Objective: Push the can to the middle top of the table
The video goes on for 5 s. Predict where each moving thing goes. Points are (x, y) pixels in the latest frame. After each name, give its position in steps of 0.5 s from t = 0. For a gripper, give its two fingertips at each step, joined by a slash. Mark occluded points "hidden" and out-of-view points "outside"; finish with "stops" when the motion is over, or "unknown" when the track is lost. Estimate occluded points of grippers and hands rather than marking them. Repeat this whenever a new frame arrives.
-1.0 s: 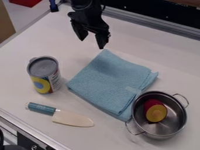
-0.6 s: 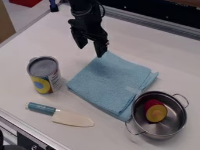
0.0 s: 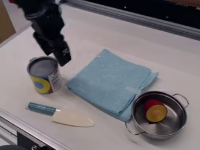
can with colorful label: (45, 75) (45, 75) (45, 75) (53, 69) (67, 59) (81, 48) (94, 41) (107, 38) (120, 34) (122, 33) (122, 33)
black robot gripper: (48, 54)/(62, 65) (18, 73)/(29, 85) (12, 82)/(26, 96) (26, 77)/(41, 89) (43, 66)/(59, 77) (61, 55)/(76, 65) (76, 48)/(92, 56) (89, 45)/(106, 53) (102, 42)/(119, 50) (101, 39)/(118, 47) (98, 33)/(115, 41)

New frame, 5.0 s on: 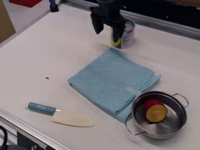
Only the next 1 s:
black robot gripper: (98, 33)/(115, 41) (78, 41)/(93, 51) (78, 49)/(93, 60)

